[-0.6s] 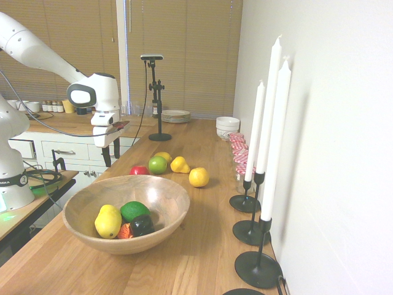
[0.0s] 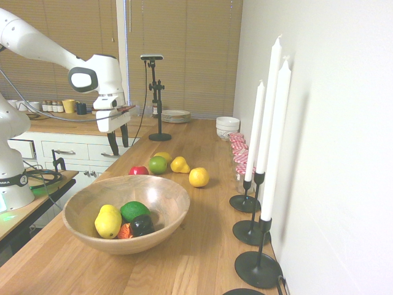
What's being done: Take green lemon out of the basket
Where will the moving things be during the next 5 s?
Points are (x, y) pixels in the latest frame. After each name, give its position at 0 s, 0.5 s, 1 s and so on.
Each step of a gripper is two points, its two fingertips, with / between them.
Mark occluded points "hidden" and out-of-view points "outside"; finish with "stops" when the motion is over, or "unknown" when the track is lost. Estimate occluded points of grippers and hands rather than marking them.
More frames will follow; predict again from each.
green lemon: (135, 213) (135, 213) (135, 213) (135, 213) (136, 212) (137, 212) (138, 210) (140, 198) (155, 145) (161, 130) (155, 147)
robot gripper: (116, 155)/(126, 147) (123, 169)/(134, 159) (129, 183)/(142, 170) (136, 197)/(150, 182) (132, 208)/(147, 192) (129, 219)/(144, 203) (129, 222)/(143, 207) (132, 212)/(144, 196) (151, 155)/(158, 143) (158, 139)/(163, 129) (152, 155)/(158, 145)

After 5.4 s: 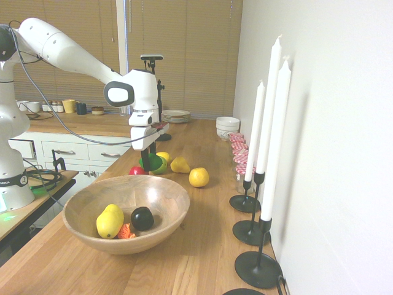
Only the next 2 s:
green lemon: (150, 162) (156, 172) (167, 177) (172, 178) (171, 181)
robot gripper: (147, 171)/(154, 160) (151, 181)/(159, 170) (162, 184)/(169, 173) (168, 184)/(174, 173) (168, 185)/(174, 173)

